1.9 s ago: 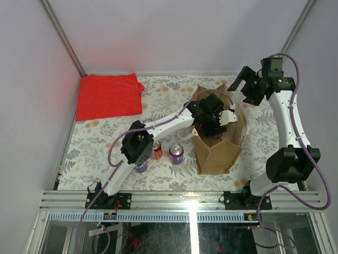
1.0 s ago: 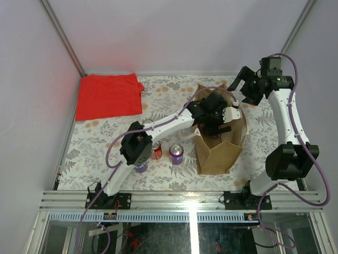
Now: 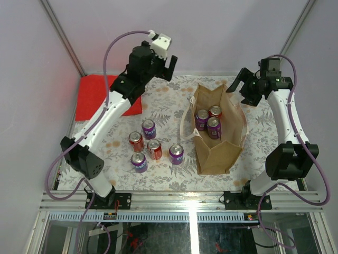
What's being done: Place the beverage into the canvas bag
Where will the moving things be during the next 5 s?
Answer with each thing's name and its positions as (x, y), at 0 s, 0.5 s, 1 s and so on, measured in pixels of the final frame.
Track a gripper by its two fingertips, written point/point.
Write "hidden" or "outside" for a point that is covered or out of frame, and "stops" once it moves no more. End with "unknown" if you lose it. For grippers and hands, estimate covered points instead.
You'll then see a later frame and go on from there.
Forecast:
robot's left gripper: (157, 58)/(175, 67) (154, 81)/(171, 87) (146, 78)/(163, 82) (147, 78)/(164, 83) (147, 79)/(164, 83) (148, 80)/(164, 85) (150, 82)/(166, 87) (150, 88)/(164, 97) (145, 104)/(156, 117) (142, 115)/(153, 128) (143, 117)/(154, 130)
robot's right gripper: (227, 91)/(242, 101) (247, 76)/(248, 77) (221, 98)/(225, 99) (210, 113)/(217, 113) (208, 120)/(213, 120) (213, 119)/(219, 120) (217, 116)/(217, 116) (214, 115)/(221, 115) (212, 113)/(227, 113) (212, 113)/(229, 113) (213, 115)/(230, 115)

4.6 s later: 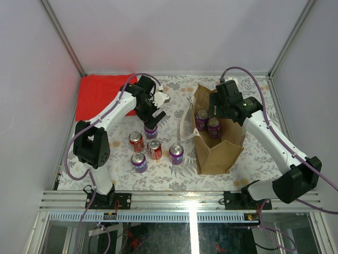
purple soda can: (151, 130) (150, 129) (149, 129) (149, 130) (149, 130) (162, 120) (184, 102) (207, 84) (215, 113) (216, 123) (213, 120)
robot's left gripper: (143, 116)/(153, 129) (142, 114)/(153, 127) (141, 105)/(154, 118) (143, 121)/(154, 133) (143, 123)/(154, 135) (147, 124)/(154, 132) (160, 76)/(169, 84) (194, 76)/(202, 86) (209, 106)/(213, 118) (210, 115)/(212, 127) (210, 107)/(213, 120)
robot's right gripper: (212, 113)/(229, 113) (213, 115)/(230, 115) (214, 117)/(232, 117) (215, 117)/(233, 117) (216, 117)/(234, 117) (217, 118)/(235, 118) (221, 113)/(239, 114) (224, 110)/(243, 111) (236, 107)/(256, 111) (239, 109)/(259, 113) (238, 109)/(258, 113)

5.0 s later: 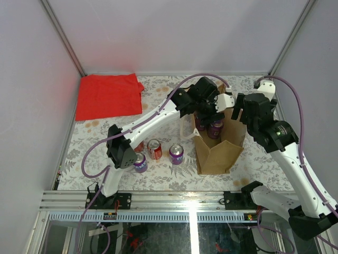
robot's left gripper: (210, 108)/(212, 121) (206, 98)/(210, 111) (202, 110)/(203, 123) (203, 115)/(203, 128) (203, 115)/(202, 128) (200, 118)/(198, 130) (198, 122)/(196, 133) (200, 123)/(198, 135) (200, 122)/(200, 134) stops

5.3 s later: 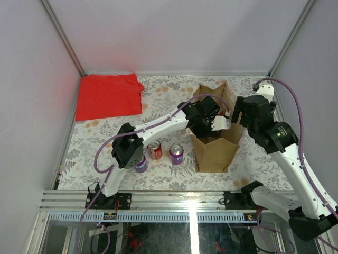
robot's left gripper: (201, 123)/(201, 135) (201, 121)/(201, 133) (200, 120)/(201, 133) (203, 112)/(204, 128) (202, 103)/(206, 120) (196, 79)/(207, 95) (143, 60)/(162, 64) (119, 98)/(136, 101) (101, 110)/(118, 107) (91, 126)/(107, 118) (92, 134)/(106, 124)
robot's right gripper: (238, 113)/(258, 116) (238, 113)/(258, 116) (236, 113)/(256, 116) (235, 113)/(255, 116) (235, 110)/(255, 113) (238, 103)/(258, 108) (217, 50)/(237, 50) (199, 74)/(216, 72) (164, 74)/(180, 68) (139, 127)/(151, 117) (134, 138)/(144, 128)

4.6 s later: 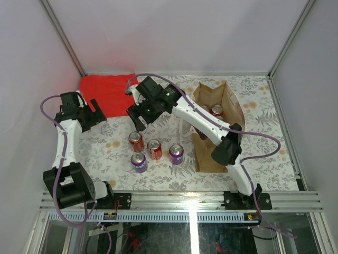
red soda can: (136, 141) (136, 141) (136, 141) (136, 141) (136, 141) (137, 141) (139, 128) (140, 112) hidden hidden (217, 126)
robot's left gripper: (91, 127)/(107, 118) (91, 135)/(106, 125) (92, 137)/(106, 127) (93, 137)/(107, 127) (93, 137)/(107, 127) (93, 137)/(107, 126) (94, 137)/(108, 127) (97, 133)/(110, 124) (126, 88)/(141, 86) (177, 89)/(190, 93) (186, 94)/(198, 99)
robot's right gripper: (137, 130)/(149, 120) (133, 138)/(144, 129) (127, 142)/(138, 132) (130, 142)/(141, 131) (130, 144)/(140, 133) (132, 144)/(140, 136) (136, 140)/(144, 131) (134, 106)/(146, 96) (179, 68)/(195, 64) (214, 89)/(232, 89) (210, 120)/(226, 120)

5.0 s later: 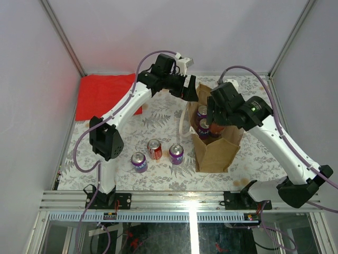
red soda can: (217, 126) (229, 139) (223, 137) (218, 135) (218, 134) (218, 135) (218, 135) (216, 136) stops
robot's right gripper: (210, 119)/(226, 120) (220, 139)/(236, 142) (217, 140)/(233, 142) (212, 133)/(227, 135) (212, 131)/(226, 133) (210, 132)/(225, 134) (213, 133)/(227, 135) stops

